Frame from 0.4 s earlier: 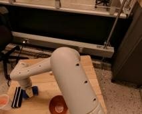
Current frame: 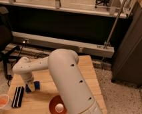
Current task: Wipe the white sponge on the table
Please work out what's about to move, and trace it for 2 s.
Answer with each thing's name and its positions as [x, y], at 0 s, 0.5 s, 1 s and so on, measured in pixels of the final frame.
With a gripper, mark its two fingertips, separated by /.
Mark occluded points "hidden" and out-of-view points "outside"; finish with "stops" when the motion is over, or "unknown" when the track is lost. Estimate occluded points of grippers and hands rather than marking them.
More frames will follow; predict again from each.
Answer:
blue sponge: [33, 87] [41, 82] [49, 85] [50, 92] [38, 96]
robot's right gripper: [32, 88]/[30, 84] [41, 83]/[40, 79] [49, 86]/[48, 82] [49, 93]/[48, 89] [36, 100]/[35, 95]

